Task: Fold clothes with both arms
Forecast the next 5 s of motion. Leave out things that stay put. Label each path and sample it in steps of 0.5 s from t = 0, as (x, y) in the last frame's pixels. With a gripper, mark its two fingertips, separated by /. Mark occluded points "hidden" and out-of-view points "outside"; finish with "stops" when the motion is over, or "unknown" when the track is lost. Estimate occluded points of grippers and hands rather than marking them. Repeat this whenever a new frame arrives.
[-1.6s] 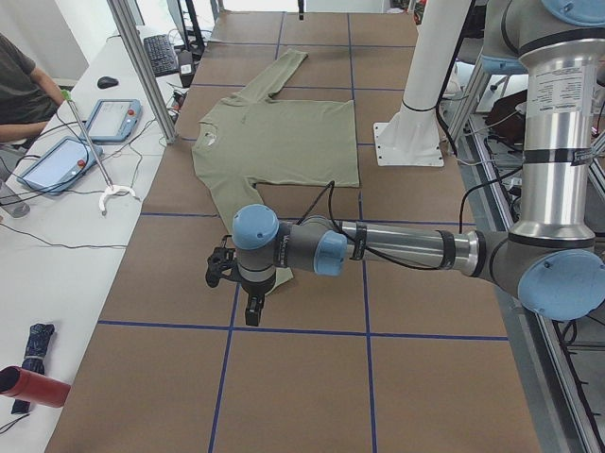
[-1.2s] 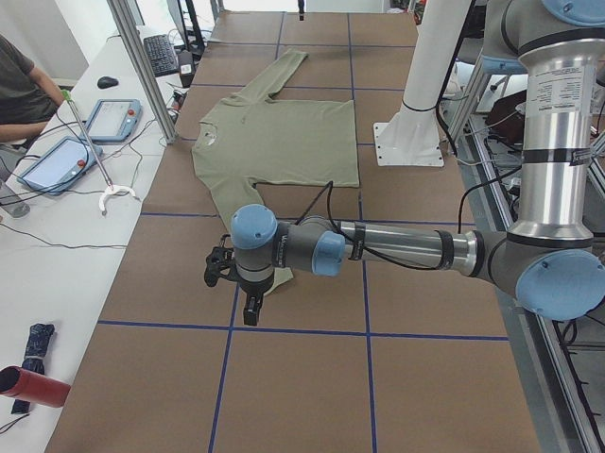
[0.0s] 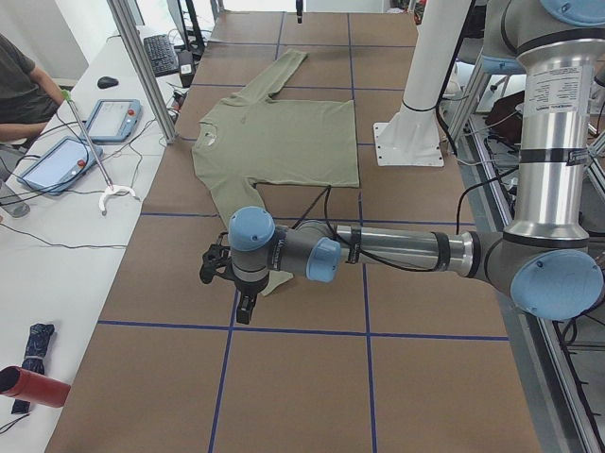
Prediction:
robot's left gripper: (247, 314)/(257, 282) (245, 300)/(257, 269) (243, 298)/(256, 267) (243, 297)/(256, 266) (242, 295)/(255, 264) (242, 296)/(255, 265) (242, 295)/(255, 264) (242, 291)/(255, 261) stops
robot's right gripper: (300, 27)/(300, 21) (290, 44)/(289, 39) (287, 52)/(288, 47) (289, 54)/(291, 48) (291, 55)/(293, 49) (291, 54)/(292, 53) (288, 51)/(288, 51) (280, 58)/(280, 58) (262, 77)/(263, 77) (255, 108)/(255, 108) (252, 142)/(252, 142)

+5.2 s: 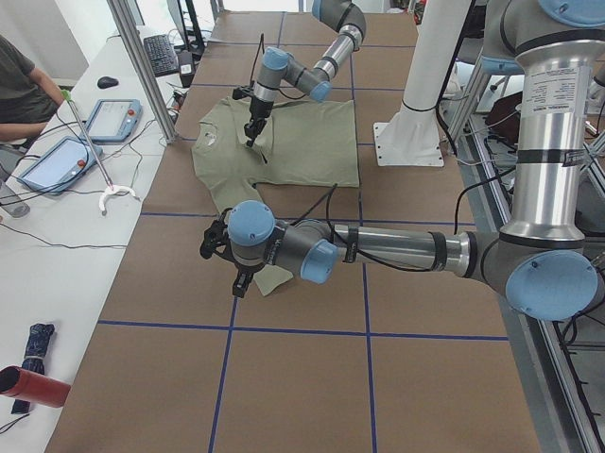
robot's left gripper: (243, 288)/(256, 257) (243, 288)/(256, 257) (243, 288)/(257, 257) (243, 285)/(257, 255) (237, 290)/(250, 261) (244, 297)/(252, 268) (249, 294)/(255, 267) (251, 292)/(255, 264) (253, 295)/(257, 269) (263, 300)/(266, 275) (266, 297)/(268, 278)
robot's right gripper: (250, 147)/(250, 146) (242, 151)/(243, 151) (235, 153)/(236, 153) (230, 156)/(237, 152) (233, 152)/(245, 146) (242, 127)/(253, 123) (254, 97)/(264, 94) (266, 70)/(273, 68) (269, 65)/(276, 63) stops

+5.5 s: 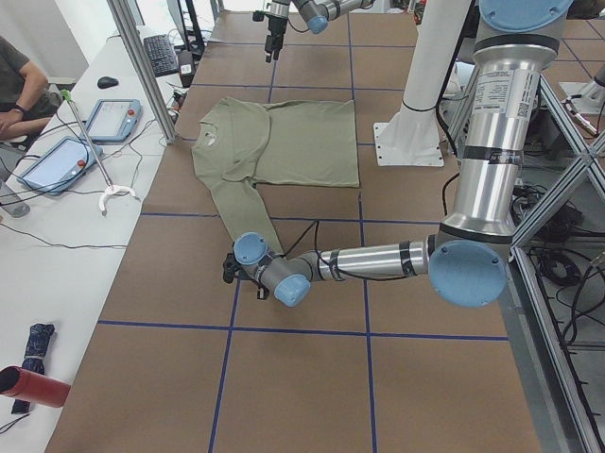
olive green long-sleeved shirt: (266, 158) (266, 156) (268, 153) (270, 149) (274, 145) (276, 142) stops
robot's left gripper: (268, 287)/(269, 282) (270, 263)/(270, 262) (253, 191)/(253, 190) (246, 111)/(246, 111) (252, 82)/(252, 81) (259, 87)/(259, 86) (260, 85)/(260, 85) (264, 88)/(262, 82) (272, 87)/(267, 72) (285, 92)/(281, 76) (297, 100)/(295, 82)
robot's right gripper: (269, 64)/(276, 62) (270, 65)/(276, 62) (275, 59)/(280, 56) (279, 47)/(282, 42) (283, 43)/(286, 38) (284, 41)/(287, 36) (285, 41)/(288, 36) (284, 41)/(288, 36) (283, 41)/(288, 37) (292, 58)/(299, 55) (315, 84)/(323, 82)

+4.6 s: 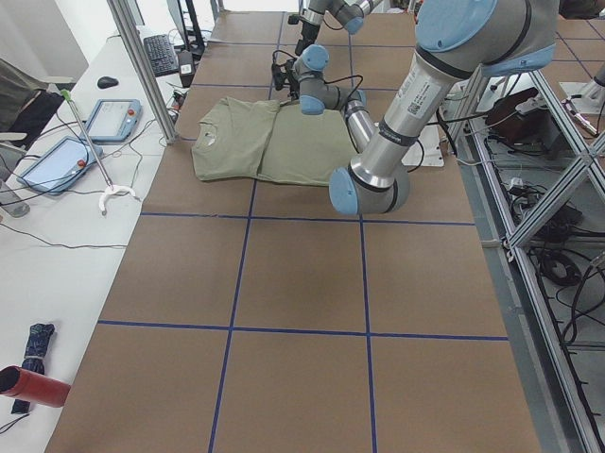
robot's left gripper: (288, 95)/(284, 78) (298, 99)/(296, 81) (298, 97)/(296, 78) (297, 96)/(294, 78) (296, 97)/(294, 78) (296, 97)/(294, 78) (295, 97)/(293, 78) (298, 101)/(295, 82) (315, 124)/(311, 106) (327, 144)/(321, 128) (338, 165)/(331, 151)
robot's right gripper: (295, 63)/(302, 61) (321, 89)/(329, 87) (342, 99)/(349, 96) (348, 101)/(355, 99) (349, 103)/(356, 101) (350, 104)/(355, 103) (351, 104)/(353, 104) stops

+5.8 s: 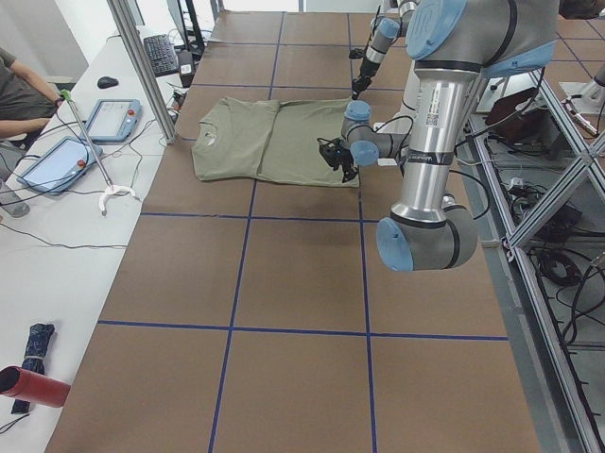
olive green long-sleeved shirt: (278, 142) (278, 142) (278, 142) (278, 142) (280, 141) (285, 141) (289, 140) (283, 141) (271, 142) (261, 143) (258, 143)
robot's left gripper: (343, 182)/(335, 171) (352, 189)/(344, 178) (358, 189)/(350, 179) (357, 185)/(355, 183) (366, 171)/(366, 171) (384, 157)/(384, 156) (376, 154)/(375, 153) (345, 149)/(345, 149) (301, 159)/(301, 159) (265, 165)/(265, 165) (239, 170)/(238, 169)
robot's right gripper: (354, 101)/(354, 101) (354, 101)/(354, 101) (353, 100)/(354, 100) (353, 100)/(354, 100) (354, 100)/(354, 100) (361, 93)/(362, 93) (358, 81)/(358, 81) (341, 80)/(341, 80) (301, 85)/(301, 84) (261, 84)/(262, 84) (241, 87)/(241, 87)

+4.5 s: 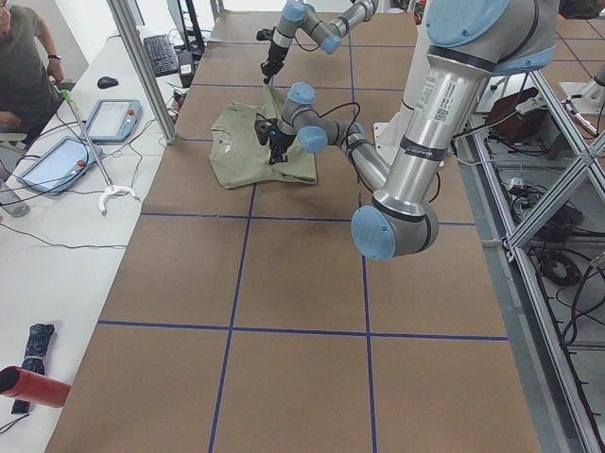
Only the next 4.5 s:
robot's left gripper: (268, 165)/(268, 164) (240, 169)/(240, 169) (228, 177)/(227, 176) (226, 179)/(225, 179) (225, 183)/(225, 180) (226, 180)/(224, 175) (230, 170)/(229, 164) stops
robot's right gripper: (264, 84)/(264, 84) (242, 87)/(242, 86) (234, 93)/(234, 93) (232, 95)/(232, 94) (230, 97)/(233, 96) (230, 96)/(236, 94) (260, 91)/(265, 89) (281, 94)/(289, 91) (283, 102)/(290, 99) (289, 106)/(291, 105)

